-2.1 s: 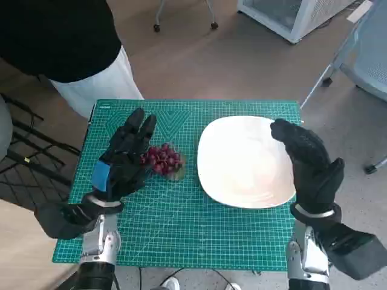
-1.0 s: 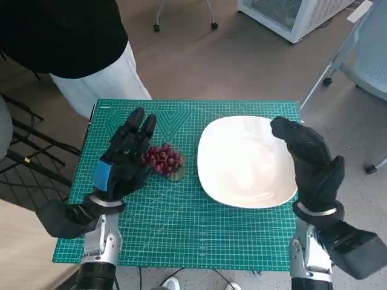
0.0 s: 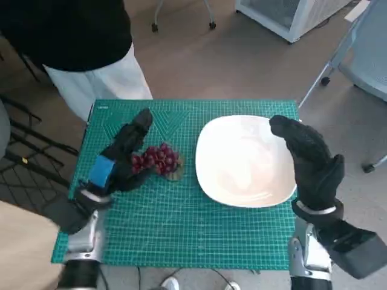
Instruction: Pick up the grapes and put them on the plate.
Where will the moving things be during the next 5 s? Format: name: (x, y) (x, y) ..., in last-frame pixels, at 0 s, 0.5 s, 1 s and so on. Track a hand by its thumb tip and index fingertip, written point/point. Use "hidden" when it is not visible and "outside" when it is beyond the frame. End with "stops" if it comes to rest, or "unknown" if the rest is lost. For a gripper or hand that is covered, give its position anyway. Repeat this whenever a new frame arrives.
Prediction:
bunch of red grapes: (157, 161) (157, 161) (157, 161) (157, 161) (157, 161) (157, 161) (157, 161) (157, 161) (157, 160) (156, 154) (154, 154)
left robot hand: (151, 172)/(146, 111) (150, 180)/(141, 118) (151, 186)/(138, 125) (154, 182)/(142, 125) (158, 179)/(146, 126) (158, 177)/(146, 131) (158, 176)/(146, 136) (158, 174)/(149, 138) (159, 169)/(153, 137) (161, 158)/(162, 135) (160, 157)/(161, 135)
person's hand, image right: outside outside (131, 48)/(141, 54) (145, 40)/(151, 47) (158, 33)/(162, 41) (161, 32)/(165, 39) stops

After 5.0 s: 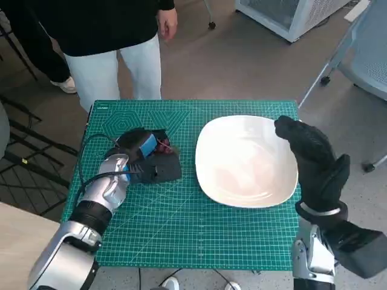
bunch of red grapes: (154, 154) (154, 154) (154, 152) (153, 148) (153, 145) (154, 141) (163, 139) (205, 141) (243, 144) (246, 146) (248, 147)
left robot hand: (160, 157)/(161, 135) (160, 157)/(161, 136) (160, 156)/(161, 134) (160, 155)/(160, 128) (161, 154)/(160, 124) (162, 151)/(162, 120) (170, 150)/(172, 117) (210, 151)/(216, 116) (244, 153)/(255, 118) (246, 154)/(257, 120) (248, 156)/(260, 122)
right robot hand: (346, 156)/(278, 122) (346, 156)/(278, 123) (345, 156)/(278, 122) (344, 156)/(277, 122) (343, 156)/(277, 122) (343, 156)/(277, 122) (343, 156)/(278, 122) (350, 157)/(283, 122) (358, 161)/(289, 122) (360, 163)/(291, 122) (361, 164)/(293, 122)

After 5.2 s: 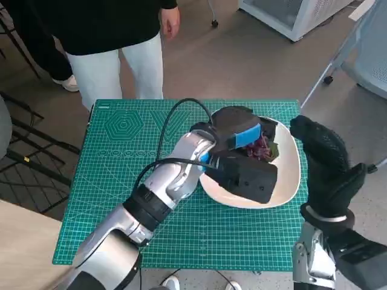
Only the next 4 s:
bunch of red grapes: (249, 148) (252, 154) (256, 160) stops
left robot hand: (249, 157)/(261, 123) (253, 159)/(264, 113) (254, 155)/(256, 100) (234, 136)/(223, 86) (183, 139)/(171, 84) (156, 146)/(144, 89) (152, 152)/(141, 97) (154, 153)/(141, 101) (157, 152)/(139, 102)
right robot hand: (362, 165)/(294, 121) (360, 166)/(292, 123) (358, 166)/(291, 124) (360, 166)/(292, 123) (358, 164)/(290, 123) (355, 161)/(287, 120) (352, 158)/(285, 119) stops
person's hand, image right: (164, 33)/(169, 40) (164, 34)/(168, 41) (162, 35)/(166, 41) (160, 34)/(164, 41) (162, 35)/(166, 42) (153, 39)/(158, 46) outside outside outside

